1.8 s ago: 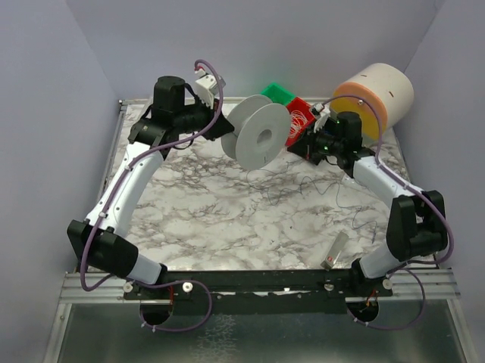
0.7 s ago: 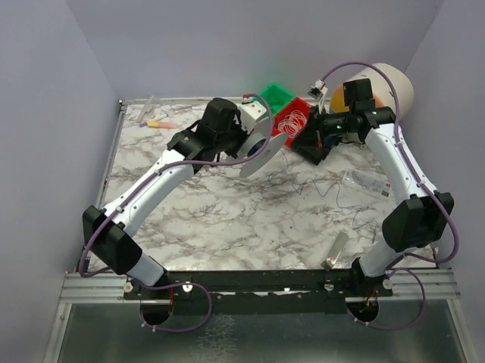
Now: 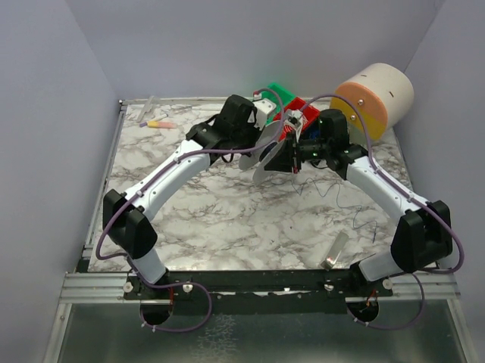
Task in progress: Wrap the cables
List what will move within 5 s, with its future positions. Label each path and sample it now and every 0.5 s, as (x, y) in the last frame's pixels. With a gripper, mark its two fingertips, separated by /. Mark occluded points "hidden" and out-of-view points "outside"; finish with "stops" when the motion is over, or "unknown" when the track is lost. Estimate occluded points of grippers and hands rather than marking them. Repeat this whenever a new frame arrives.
white spool: (264, 152) (252, 132) (255, 134) (258, 136) (260, 141) (259, 138) (258, 135) (258, 132) (254, 138) (251, 144) (247, 151)
thin blue cable: (327, 194) (322, 194) (326, 196) (329, 197) (333, 200) (332, 197) (331, 195) (330, 192) (333, 191) (336, 190) (339, 189)
robot's left gripper: (252, 143)/(252, 143) (235, 127)/(235, 127) (232, 118)/(232, 118) (227, 119)/(227, 119) (238, 129)/(238, 129) (235, 133)/(235, 133) (234, 122)/(234, 122) (234, 119)/(234, 119) (236, 117)/(236, 117) (230, 121)/(230, 121) (230, 139)/(230, 139)
robot's right gripper: (265, 169)/(265, 169) (258, 179)/(258, 179) (247, 198)/(247, 198) (266, 176)/(266, 176) (305, 135)/(305, 135) (301, 123)/(310, 118) (287, 151)/(298, 132) (273, 163)/(281, 149) (269, 149)/(269, 149) (305, 108)/(305, 108) (298, 127)/(298, 127)

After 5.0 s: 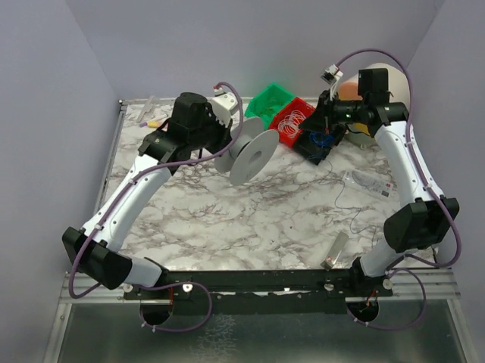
white spool: (247, 151) (242, 147) (239, 133) (239, 127) (239, 123) (240, 123) (243, 127) (247, 131) (250, 134) (252, 138) (243, 130)
thin blue cable: (339, 189) (318, 199) (309, 203) (310, 206) (313, 208) (320, 203) (325, 194) (330, 186) (321, 190) (310, 198) (294, 209)
robot's left gripper: (230, 140)/(230, 140) (227, 138)/(227, 138) (222, 123)/(222, 123) (211, 112)/(211, 112) (210, 105)/(210, 105) (214, 117)/(214, 117) (226, 138)/(226, 138) (224, 139)/(224, 139) (226, 143)/(226, 143) (228, 140)/(228, 140) (221, 139)/(221, 139)
robot's right gripper: (298, 127)/(298, 127) (254, 157)/(254, 157) (241, 192)/(241, 192) (244, 204)/(244, 204) (264, 172)/(264, 172) (289, 129)/(289, 129) (307, 103)/(307, 103) (296, 111)/(296, 111) (276, 138)/(276, 138) (249, 160)/(249, 160) (239, 182)/(239, 182)

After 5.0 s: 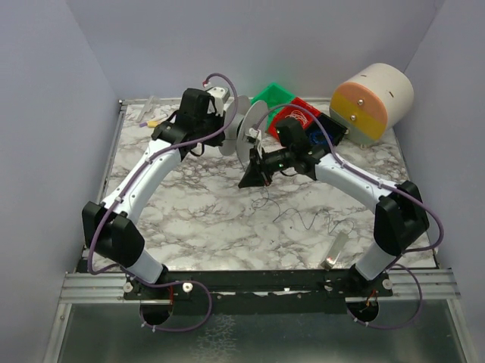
white spool: (243, 130) (241, 120) (247, 126) (252, 132) (254, 145) (253, 145) (253, 140) (251, 137) (248, 136) (243, 134) (240, 125)
thin blue cable: (294, 209) (292, 209) (304, 201) (320, 189) (322, 183) (322, 180) (322, 178) (312, 167) (295, 170) (278, 192) (277, 203)
robot's left gripper: (223, 137)/(223, 137) (220, 130)/(220, 130) (221, 124)/(221, 124) (227, 133)/(227, 133) (231, 140)/(231, 140) (227, 141)/(227, 141) (228, 138)/(228, 138) (227, 143)/(227, 143) (226, 135)/(226, 135) (225, 137)/(225, 137) (220, 129)/(220, 129)
robot's right gripper: (239, 186)/(239, 186) (241, 192)/(241, 192) (269, 168)/(269, 168) (287, 137)/(287, 137) (287, 138)/(287, 138) (288, 151)/(288, 151) (282, 147)/(282, 147) (276, 127)/(276, 127) (252, 146)/(252, 146) (237, 186)/(237, 186) (245, 194)/(245, 194)

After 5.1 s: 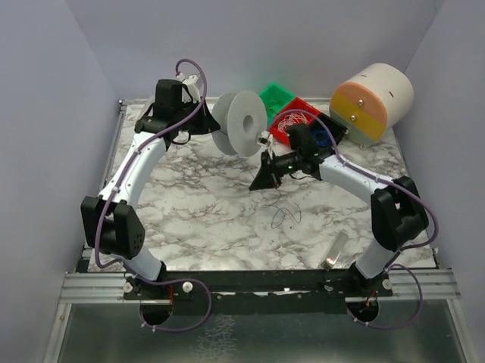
white spool: (239, 123) (248, 135) (257, 146) (258, 156) (259, 160) (253, 156) (255, 155) (254, 148) (252, 139) (250, 131) (254, 133)
thin blue cable: (278, 204) (287, 184) (296, 165) (300, 153) (304, 155) (303, 169) (289, 181) (278, 187) (262, 191) (250, 192) (268, 175)
robot's left gripper: (220, 126)/(220, 126) (224, 124)/(224, 124) (232, 137)/(232, 137) (237, 152)/(237, 152) (236, 155)/(236, 155) (234, 154)/(234, 154) (240, 151)/(240, 151) (242, 149)/(242, 149) (229, 141)/(229, 141) (228, 128)/(228, 128) (231, 128)/(231, 128)
robot's right gripper: (251, 188)/(251, 188) (278, 154)/(278, 154) (303, 126)/(303, 126) (308, 117)/(308, 117) (302, 128)/(302, 128) (285, 152)/(285, 152) (262, 163)/(262, 163) (250, 181)/(250, 181) (250, 197)/(250, 197) (258, 184)/(258, 184) (272, 163)/(272, 163)

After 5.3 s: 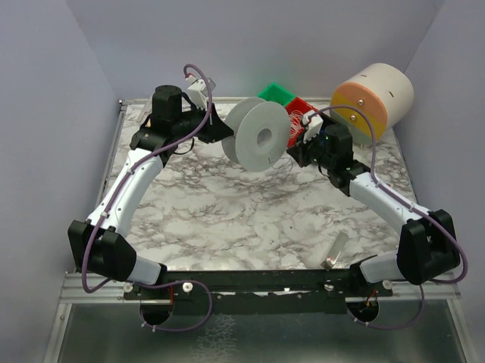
white spool: (256, 135) (255, 136) (253, 142) (250, 152) (255, 147) (261, 140) (264, 139) (266, 138) (259, 147) (245, 155) (250, 150)
thin blue cable: (280, 163) (280, 162) (275, 169) (265, 181) (259, 188) (256, 191) (256, 191) (258, 191) (275, 155) (257, 151) (255, 150)
robot's left gripper: (232, 130)/(232, 130) (232, 135)/(232, 135) (223, 136)/(223, 136) (223, 143)/(223, 143) (232, 138)/(232, 138) (238, 131)/(238, 131) (241, 130)/(241, 130) (242, 130)/(242, 130) (235, 137)/(235, 137) (223, 149)/(223, 149) (235, 147)/(235, 147)
robot's right gripper: (287, 150)/(287, 150) (288, 141)/(288, 141) (282, 147)/(282, 147) (274, 166)/(275, 165) (270, 189)/(271, 173) (266, 187)/(269, 171) (256, 199)/(256, 186) (248, 198)/(248, 197) (290, 148)/(290, 148) (299, 131)/(299, 131) (266, 142)/(266, 142)

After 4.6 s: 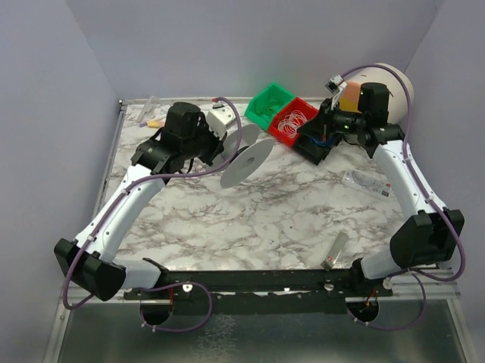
white spool: (243, 156) (251, 149) (258, 142) (252, 134) (251, 133) (251, 144) (255, 158) (264, 170) (267, 178) (266, 181) (263, 179)
thin blue cable: (254, 151) (255, 150) (255, 149) (252, 146) (252, 143) (253, 147) (256, 158) (264, 168) (267, 175) (266, 178) (263, 176)
robot's left gripper: (223, 149)/(223, 149) (236, 147)/(236, 147) (241, 138)/(241, 138) (231, 130)/(231, 130) (227, 125)/(227, 125) (228, 137)/(228, 137) (239, 154)/(239, 154) (245, 160)/(245, 160) (251, 168)/(251, 168) (249, 171)/(249, 171) (246, 167)/(246, 167)
robot's right gripper: (297, 130)/(297, 130) (262, 146)/(262, 146) (246, 182)/(246, 182) (248, 191)/(248, 191) (265, 177)/(265, 177) (278, 165)/(278, 165) (284, 153)/(284, 153) (288, 155)/(288, 155) (278, 166)/(278, 166) (273, 167)/(273, 167) (272, 159)/(272, 159)

